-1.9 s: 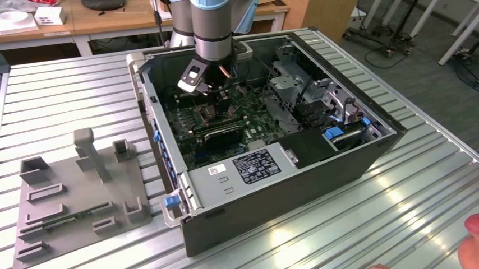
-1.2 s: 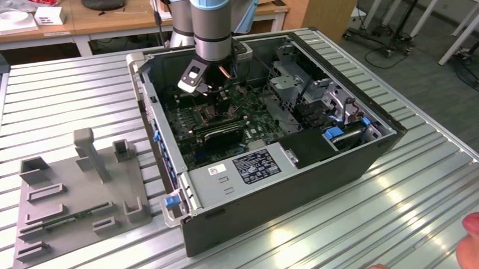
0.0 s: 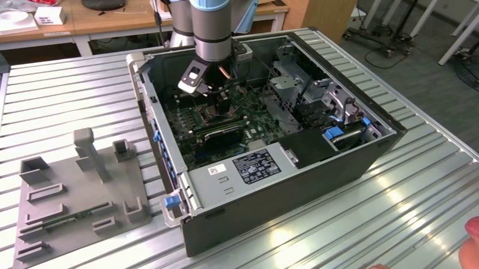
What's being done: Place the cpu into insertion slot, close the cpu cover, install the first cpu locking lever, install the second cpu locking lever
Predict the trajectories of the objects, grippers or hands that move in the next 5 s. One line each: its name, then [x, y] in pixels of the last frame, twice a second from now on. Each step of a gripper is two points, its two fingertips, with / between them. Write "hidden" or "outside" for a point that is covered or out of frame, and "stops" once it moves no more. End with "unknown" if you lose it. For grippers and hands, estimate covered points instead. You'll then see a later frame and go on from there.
gripper: [221, 121]/[214, 108] [221, 121]/[214, 108] [222, 118]/[214, 106] [222, 115]/[214, 102] [222, 113]/[214, 101] [222, 113]/[214, 101] [221, 112]/[215, 103] [219, 110]/[217, 106] stops

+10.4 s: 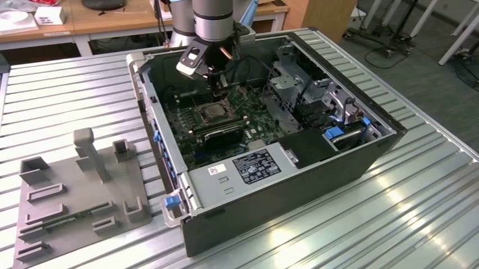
gripper: [218, 103]/[218, 103] [218, 102]/[218, 102] [219, 99]/[218, 99] [219, 96]/[219, 96] [219, 95]/[219, 94] stops

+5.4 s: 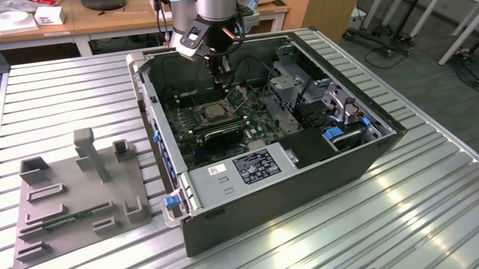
gripper: [220, 92]/[220, 92] [221, 91]/[221, 91] [222, 91]/[222, 91] [223, 91]/[223, 91] [223, 91]/[223, 91] [223, 91]/[223, 91] [224, 91]/[224, 91] [226, 90]/[226, 90] [232, 89]/[232, 89] [238, 87]/[238, 87] [242, 86]/[242, 86]

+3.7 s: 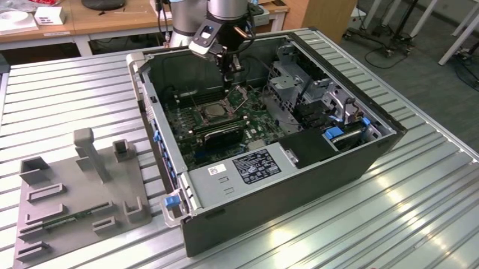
gripper: [228, 90]/[228, 89] [235, 88]/[234, 88] [240, 87]/[240, 87] [244, 86]/[244, 86] [247, 85]/[247, 85] [251, 84]/[251, 84] stops

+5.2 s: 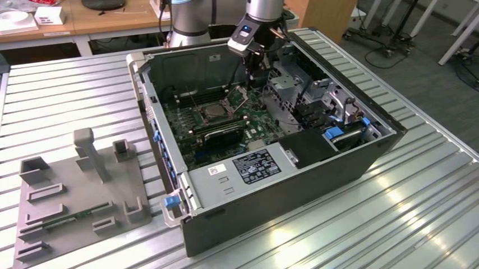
metal CPU socket cover: [237, 98] [237, 98] [237, 98] [237, 98] [237, 98] [237, 98] [236, 98] [235, 97] [231, 99] [226, 103] [221, 106]
gripper: [252, 87]/[251, 87] [252, 88]/[252, 88] [252, 89]/[252, 89] [252, 91]/[252, 91] [252, 93]/[251, 93] [251, 94]/[251, 94] [250, 94]/[250, 94] [246, 95]/[246, 95] [241, 97]/[241, 96] [235, 98]/[235, 98] [231, 99]/[231, 99]

